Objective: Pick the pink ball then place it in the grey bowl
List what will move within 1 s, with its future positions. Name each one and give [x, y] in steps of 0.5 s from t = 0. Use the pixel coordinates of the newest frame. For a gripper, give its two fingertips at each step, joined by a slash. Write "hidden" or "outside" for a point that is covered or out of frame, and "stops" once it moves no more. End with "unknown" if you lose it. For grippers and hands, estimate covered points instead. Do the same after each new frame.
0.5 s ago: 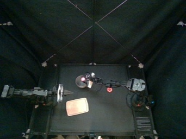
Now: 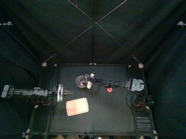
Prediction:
right gripper: [81, 83]/[84, 76] [86, 88]/[88, 81] [97, 95]/[98, 88]

